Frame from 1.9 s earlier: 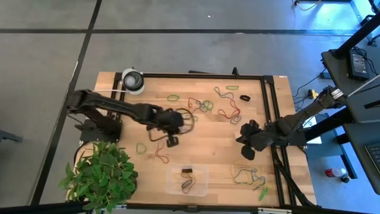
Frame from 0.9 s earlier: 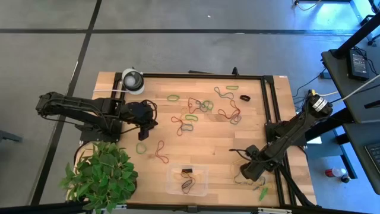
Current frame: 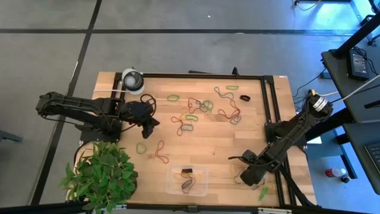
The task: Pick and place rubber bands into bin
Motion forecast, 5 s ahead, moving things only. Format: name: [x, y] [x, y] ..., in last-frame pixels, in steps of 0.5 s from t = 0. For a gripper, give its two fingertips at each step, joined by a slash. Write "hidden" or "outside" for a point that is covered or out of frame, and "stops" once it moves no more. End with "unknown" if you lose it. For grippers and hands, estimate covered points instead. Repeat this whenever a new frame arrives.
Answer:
long gray rubber band: [245, 177] hidden [221, 164] [208, 165] [194, 170] [190, 178] [190, 183] stops
robot's left gripper: [160, 124]/[160, 124] [161, 122]/[161, 122] [161, 117]/[161, 117] [161, 118]/[161, 118] [161, 118]/[161, 118] [160, 123]/[160, 123] [159, 130]/[159, 130] [159, 132]/[159, 132] [159, 132]/[159, 133] [163, 126]/[164, 132] [160, 137]/[162, 142]
robot's right gripper: [251, 173]/[252, 173] [250, 160]/[250, 160] [227, 157]/[227, 157] [200, 161]/[200, 161] [193, 163]/[193, 163] [189, 173]/[189, 173] [191, 178]/[191, 178] [192, 182]/[194, 176] [208, 164]/[208, 164] [228, 152]/[228, 152] [236, 147]/[236, 147]

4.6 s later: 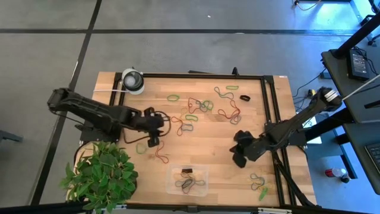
red rubber band: [161, 152] [161, 152] [161, 152] [166, 152] hidden hidden hidden [180, 178] stops
robot's left gripper: [163, 127]/[164, 132] [160, 139]/[162, 143] [160, 143]/[160, 144] [169, 140]/[169, 140] [191, 155]/[191, 155] [180, 178]/[180, 178] [178, 178]/[178, 180] [180, 165]/[181, 168] [182, 142]/[182, 142] [166, 125]/[166, 125] [163, 122]/[163, 122]
robot's right gripper: [230, 151]/[230, 151] [238, 147]/[238, 147] [244, 145]/[244, 144] [247, 147]/[247, 147] [247, 147]/[247, 147] [247, 147]/[247, 147] [247, 147]/[247, 147] [247, 147]/[247, 147] [232, 140]/[232, 140] [224, 121]/[224, 121] [239, 120]/[242, 119]

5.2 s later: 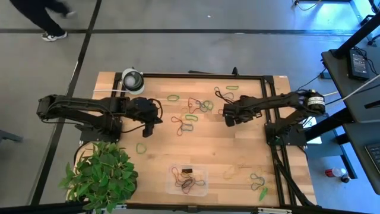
gray rubber band: hidden hidden hidden [224, 139] hidden hidden hidden hidden [199, 177] stops
robot's left gripper: [163, 122]/[163, 122] [163, 122]/[163, 122] [163, 122]/[163, 122] [163, 124]/[163, 124] [162, 124]/[162, 124] [159, 125]/[159, 125] [158, 126]/[158, 126] [159, 127]/[159, 128] [160, 123]/[160, 126] [150, 123]/[152, 129] [150, 127]/[151, 129]
robot's right gripper: [239, 120]/[243, 118] [240, 120]/[240, 119] [240, 115]/[240, 115] [223, 137]/[223, 137] [193, 164]/[193, 164] [199, 173]/[199, 173] [199, 175]/[202, 172] [204, 157]/[204, 157] [226, 143]/[226, 143] [235, 140]/[235, 140] [234, 134]/[234, 134]

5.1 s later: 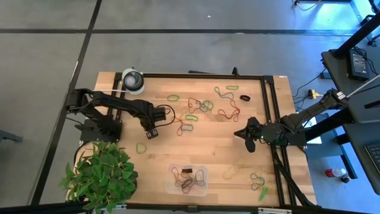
robot's left gripper: [150, 128]/[151, 128] [168, 133]/[168, 133] [182, 162]/[182, 162] [174, 172]/[176, 176] [174, 167]/[176, 171] [190, 151]/[190, 151] [180, 133]/[180, 133] [166, 123]/[166, 123] [162, 124]/[162, 124] stops
robot's right gripper: [234, 134]/[234, 134] [234, 135]/[234, 135] [237, 144]/[237, 143] [237, 145]/[237, 145] [237, 146]/[237, 145] [236, 145]/[236, 144] [225, 115]/[225, 115] [228, 88]/[230, 87] [235, 86]/[241, 85] [234, 90]/[237, 89] [239, 84]/[239, 84]

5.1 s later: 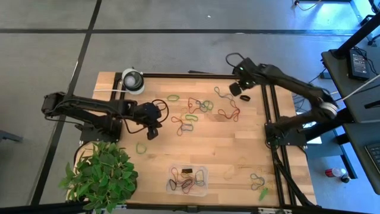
green rubber band: hidden [244, 110] [213, 156] hidden hidden hidden [185, 172] stops
robot's left gripper: [162, 127]/[162, 127] [162, 132]/[162, 132] [162, 133]/[162, 133] [161, 134]/[161, 134] [162, 133]/[162, 133] [162, 133]/[162, 133] [162, 130]/[162, 135] [169, 120]/[170, 126] [171, 112]/[173, 117] [172, 117]/[174, 121] [173, 124]/[173, 124]
robot's right gripper: [241, 85]/[241, 85] [243, 110]/[243, 110] [213, 154]/[213, 154] [192, 173]/[192, 173] [190, 178]/[192, 174] [196, 172]/[198, 167] [219, 151]/[219, 151] [238, 153]/[238, 153] [239, 155]/[239, 155] [241, 153]/[241, 153] [241, 152]/[241, 152]

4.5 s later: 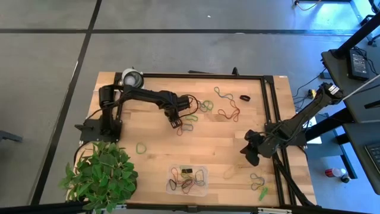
red rubber band: [178, 125] [177, 128] [176, 130] hidden hidden hidden hidden [182, 180] stops
yellow rubber band: [183, 115] [182, 118] [180, 121] [180, 131] [180, 141] [179, 148] [179, 149] [179, 149] hidden hidden [179, 149]
robot's left gripper: [172, 117]/[174, 121] [173, 124]/[173, 124] [175, 125]/[175, 125] [186, 150]/[186, 150] [189, 173]/[189, 173] [181, 180]/[181, 180] [182, 177]/[182, 180] [182, 156]/[182, 159] [183, 143]/[183, 143] [165, 140]/[165, 140] [159, 138]/[159, 138]
robot's right gripper: [241, 153]/[241, 153] [241, 152]/[241, 152] [241, 151]/[241, 151] [241, 151]/[241, 151] [241, 151]/[242, 151] [242, 151]/[242, 151] [242, 152]/[242, 152] [241, 152]/[242, 152] [246, 157]/[246, 157] [258, 170]/[258, 170] [258, 168]/[262, 166]

